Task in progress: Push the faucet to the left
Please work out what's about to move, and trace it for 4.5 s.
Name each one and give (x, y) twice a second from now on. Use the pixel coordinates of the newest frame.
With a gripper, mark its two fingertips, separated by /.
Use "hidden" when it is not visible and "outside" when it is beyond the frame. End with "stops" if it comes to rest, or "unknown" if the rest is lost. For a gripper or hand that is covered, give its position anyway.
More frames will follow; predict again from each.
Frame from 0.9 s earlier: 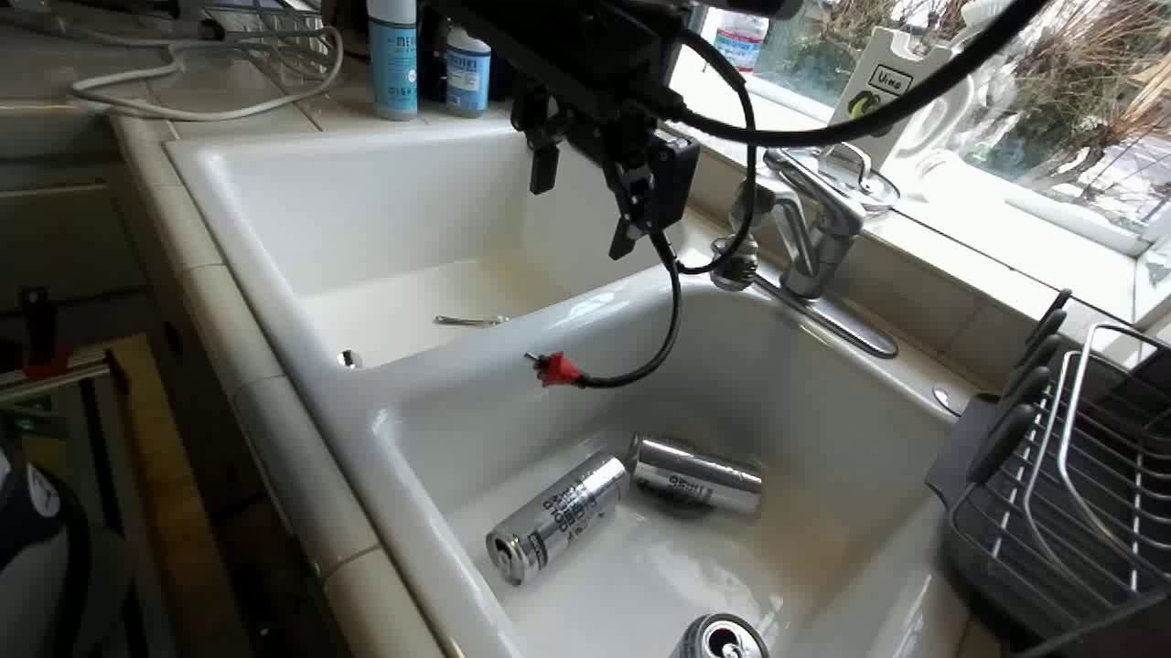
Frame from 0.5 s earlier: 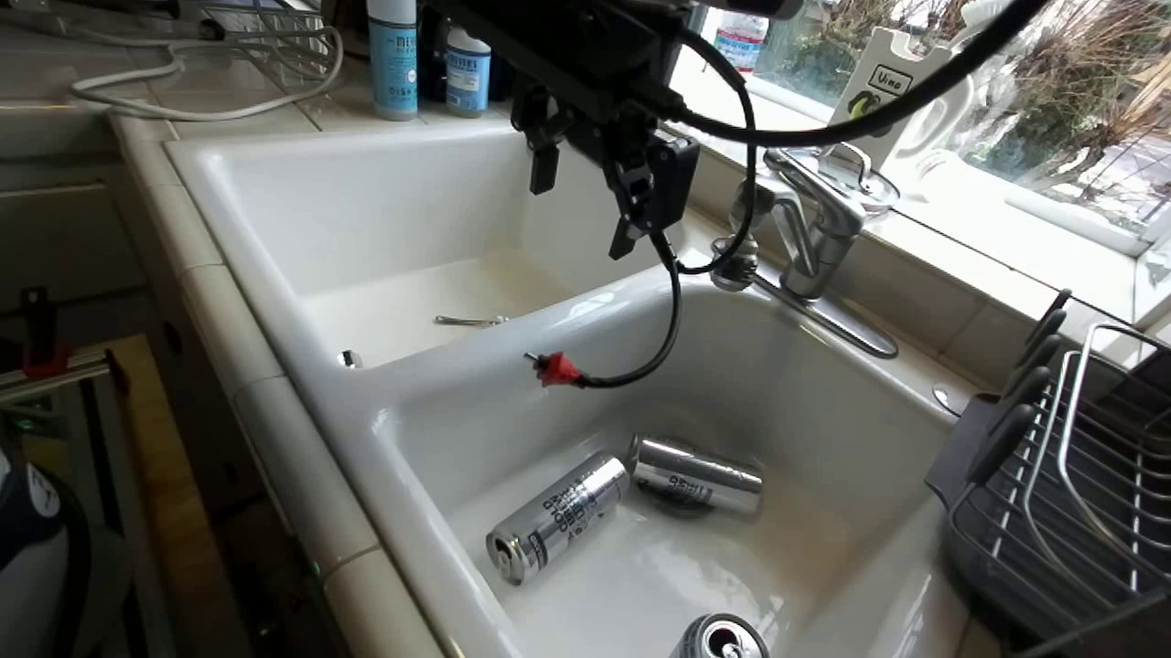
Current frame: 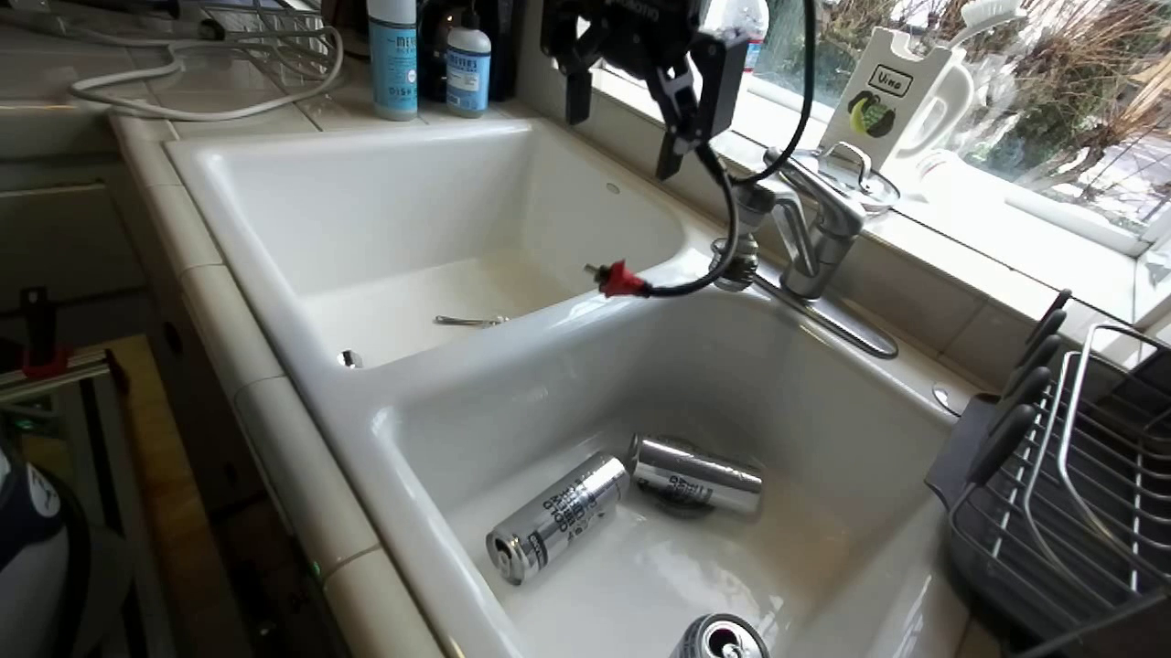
chrome faucet spout: (765, 234) (765, 234) (765, 234) (765, 234) (762, 231) (745, 213) (721, 184) (719, 175) (717, 167) (715, 161)
gripper: (664, 171)/(578, 121) (823, 78)/(706, 37) (889, 205)/(771, 139) (814, 231)/(723, 165) (776, 211)/(690, 150) (743, 192)/(654, 136) (682, 154)/(598, 105) (661, 129)/(585, 82) (658, 117)/(588, 70) (664, 84)/(583, 27)

